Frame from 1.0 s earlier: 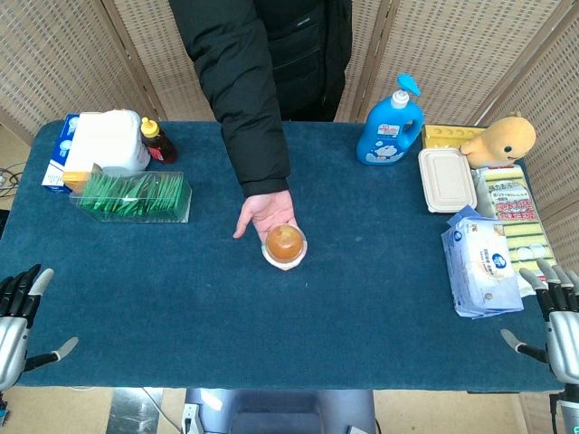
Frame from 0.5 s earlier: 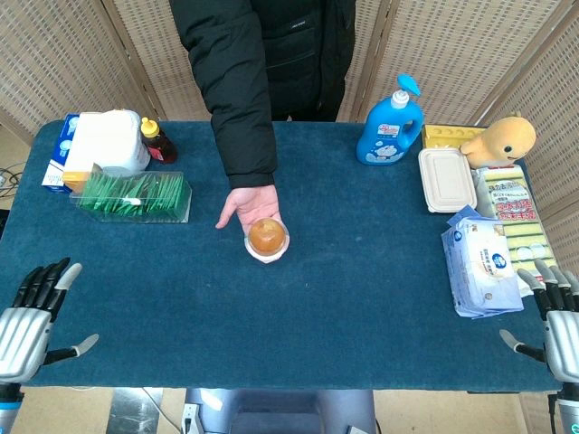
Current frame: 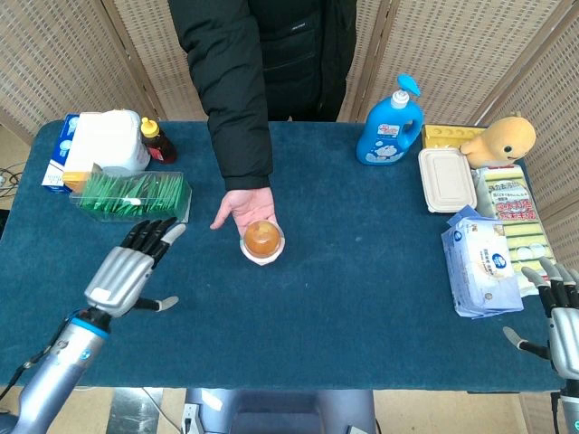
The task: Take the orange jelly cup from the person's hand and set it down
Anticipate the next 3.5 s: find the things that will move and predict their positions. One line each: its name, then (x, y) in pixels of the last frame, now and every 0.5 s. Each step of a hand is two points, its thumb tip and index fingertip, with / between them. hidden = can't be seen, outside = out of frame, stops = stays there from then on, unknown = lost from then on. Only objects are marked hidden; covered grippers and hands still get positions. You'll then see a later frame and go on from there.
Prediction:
orange jelly cup: (262, 241) (263, 242) (263, 241) (262, 241) (271, 249) (237, 278) (210, 271) (220, 273)
left robot hand: (176, 298)/(184, 225) (251, 290)/(268, 221) (264, 270)/(277, 217) (268, 265)/(276, 216) (275, 274)/(287, 223) (240, 303)/(252, 254) (210, 292)/(219, 245) (211, 294)/(222, 234)

